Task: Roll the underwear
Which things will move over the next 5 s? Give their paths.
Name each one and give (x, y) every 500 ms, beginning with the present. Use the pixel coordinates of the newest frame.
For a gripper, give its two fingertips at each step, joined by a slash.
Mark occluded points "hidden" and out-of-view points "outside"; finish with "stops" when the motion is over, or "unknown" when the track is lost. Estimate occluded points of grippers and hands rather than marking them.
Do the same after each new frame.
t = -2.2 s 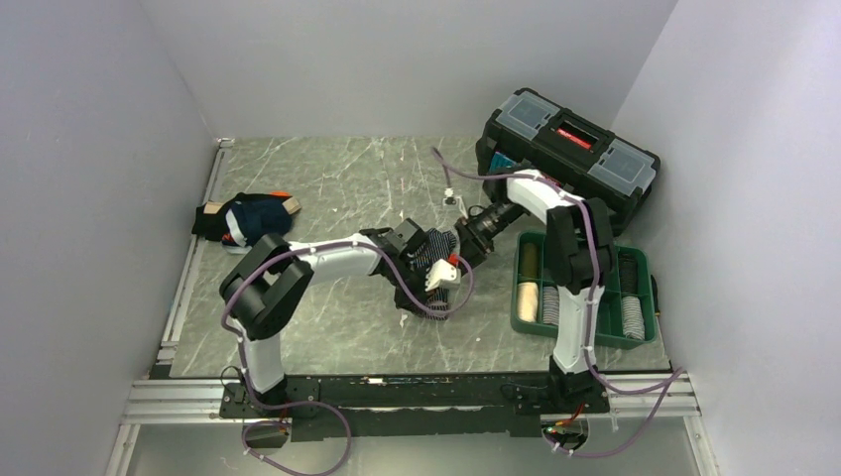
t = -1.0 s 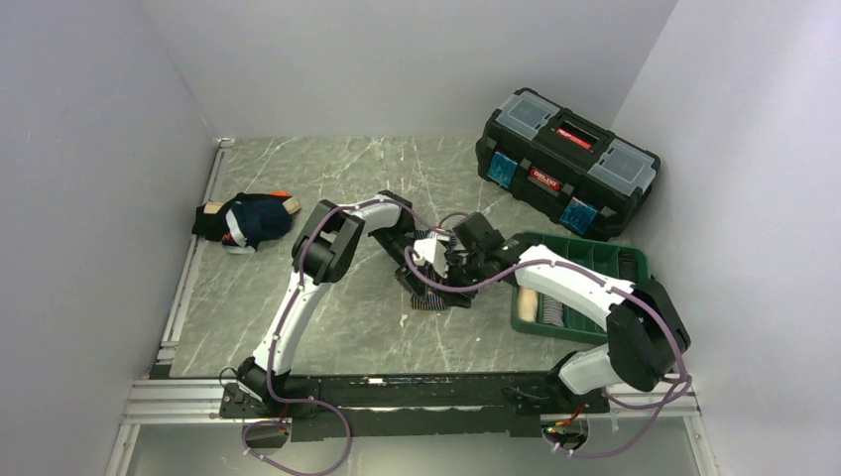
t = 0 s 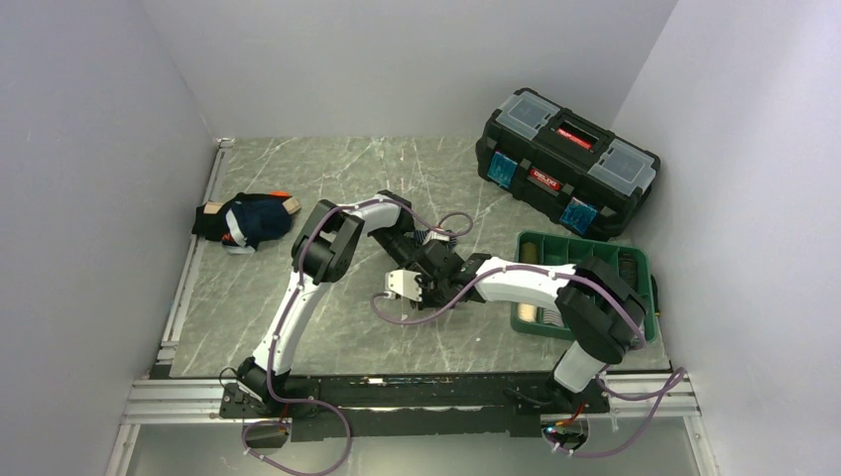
robot's left gripper: (426, 302)/(426, 302) (412, 292)/(416, 292) (380, 274)/(385, 275) (363, 262)/(370, 275) (411, 268)/(414, 294) (424, 285)/(426, 312) (426, 295)/(427, 306) (428, 302)/(429, 304) (429, 301)/(429, 303) stops
robot's right gripper: (434, 300)/(434, 298) (431, 306)/(431, 303) (436, 309)/(436, 308) (437, 303)/(437, 303) (436, 303)/(436, 303) (436, 303)/(436, 303) (436, 303)/(436, 303) (438, 299)/(439, 297) (466, 270)/(468, 265) (481, 263)/(486, 252) (449, 288)/(453, 268)

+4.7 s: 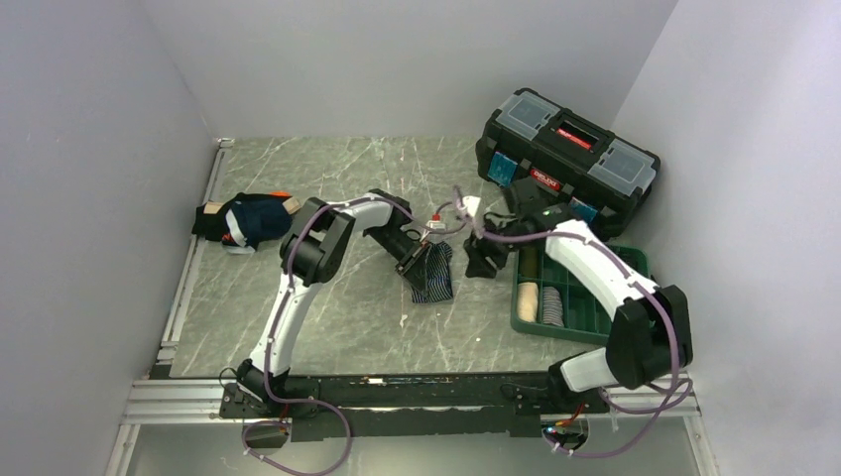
robot's left gripper: (428, 296)/(428, 296) (426, 298)/(427, 297) (426, 298)/(427, 297) (426, 298)/(426, 298) (414, 291)/(418, 291) (385, 274)/(390, 274) (341, 254)/(353, 262) (368, 248)/(379, 272) (422, 272)/(424, 301) (425, 282)/(427, 304) (427, 297)/(427, 298)
robot's right gripper: (466, 274)/(471, 259) (442, 291)/(444, 269) (435, 306)/(433, 285) (434, 296)/(434, 291) stops

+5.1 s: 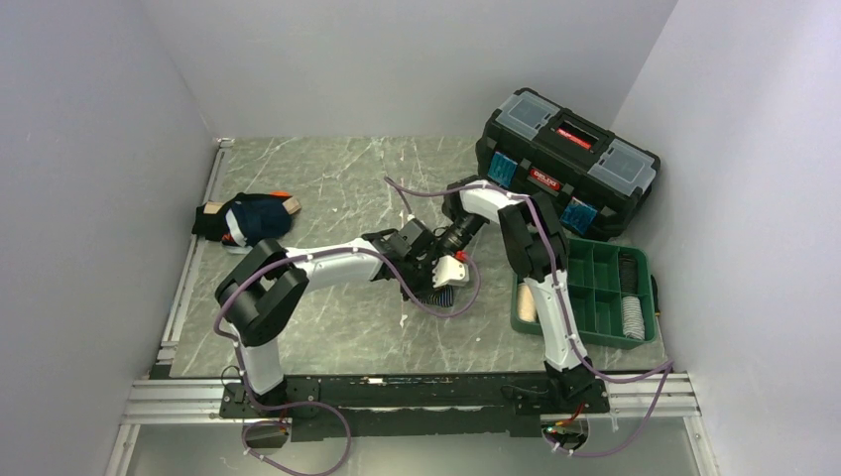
robot's left gripper: (428, 297)/(428, 298) (431, 298)/(431, 300) (432, 293)/(432, 294) (432, 294)/(433, 293) (431, 296)/(431, 296) (429, 298)/(430, 298) (428, 298)/(428, 298) (422, 296)/(425, 295) (401, 285)/(404, 285) (356, 271)/(361, 274) (349, 259)/(359, 279)
robot's right gripper: (436, 294)/(437, 292) (458, 277)/(459, 273) (481, 255)/(487, 247) (467, 277)/(473, 261) (444, 294)/(445, 271) (439, 306)/(437, 285) (437, 301)/(436, 290) (435, 303)/(434, 292) (433, 304)/(432, 293) (433, 298)/(433, 289) (432, 296)/(432, 293)

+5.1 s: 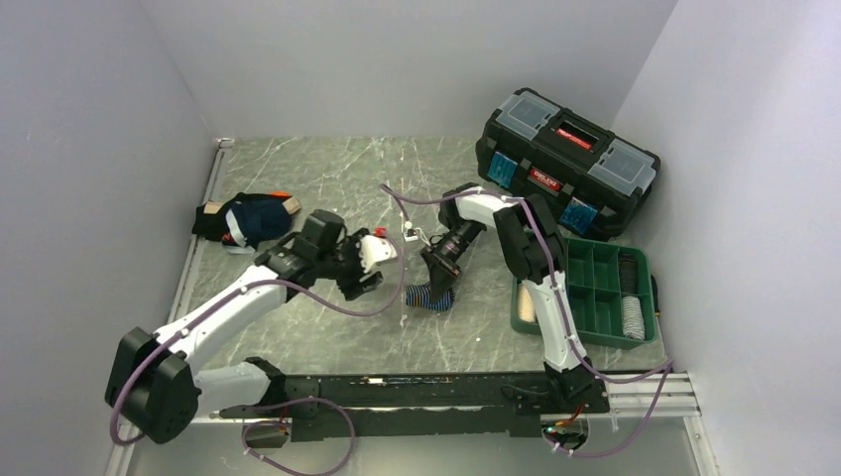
robot's left gripper: (368, 260)/(376, 287) (422, 281)/(422, 310) (424, 293)/(423, 320) (425, 307)/(425, 309) (432, 301)/(432, 305) (432, 298)/(432, 301) (434, 299)/(435, 300) (435, 304)/(436, 304) stops
robot's right gripper: (432, 303)/(432, 301) (433, 307)/(434, 307) (434, 307)/(434, 307) (435, 307)/(436, 307) (456, 279)/(458, 275) (493, 244)/(497, 238) (482, 281)/(488, 264) (460, 300)/(462, 278) (453, 312)/(452, 285) (448, 312)/(446, 283) (446, 310)/(443, 286)

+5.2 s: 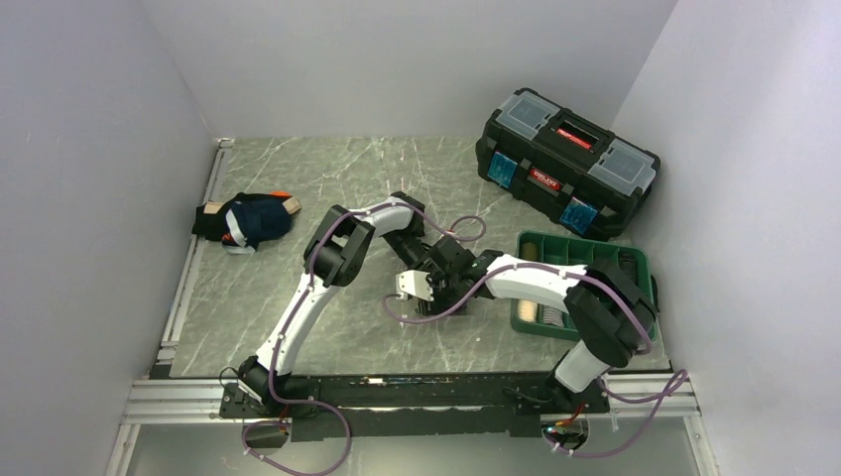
navy striped underwear: (442, 298) (441, 300) (440, 301) (455, 286) (480, 261) (506, 235) (558, 237) (575, 245) (571, 254) (566, 256) (562, 256)
robot's left gripper: (433, 306)/(434, 306) (431, 306)/(432, 305) (426, 303)/(429, 300) (417, 297)/(421, 295) (395, 269)/(398, 269) (389, 261)/(393, 263) (370, 243)/(381, 255) (351, 225)/(369, 243) (342, 218)/(364, 238) stops
robot's right gripper: (445, 310)/(443, 290) (443, 312)/(441, 295) (444, 311)/(443, 296) (453, 316)/(453, 302) (466, 294)/(469, 280) (517, 245)/(528, 233) (571, 244)/(588, 239) (574, 255)/(591, 253) (566, 259)/(582, 258) (562, 258)/(578, 258) (555, 260)/(570, 259)

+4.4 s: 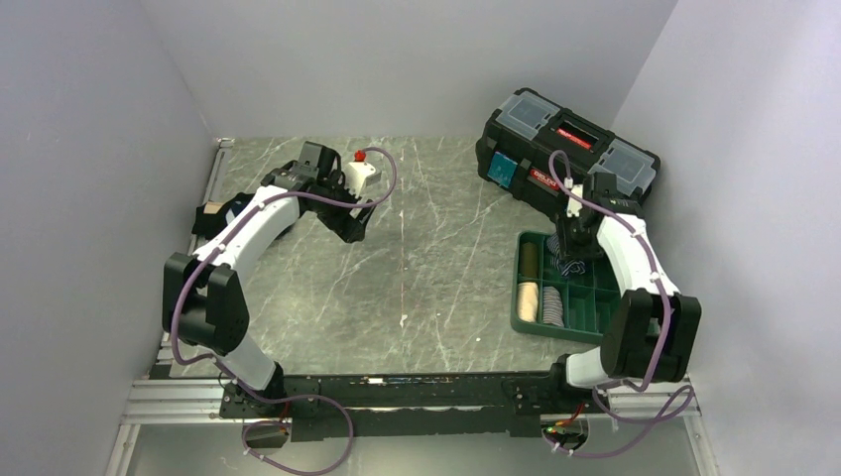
robot's right gripper: (563, 260)/(578, 259) (556, 259)/(571, 258) (548, 261)/(563, 260) (544, 265)/(558, 264) (544, 269)/(558, 268) (544, 270)/(557, 269) (541, 268)/(560, 268) (542, 262)/(563, 261) (543, 274)/(556, 272) stops

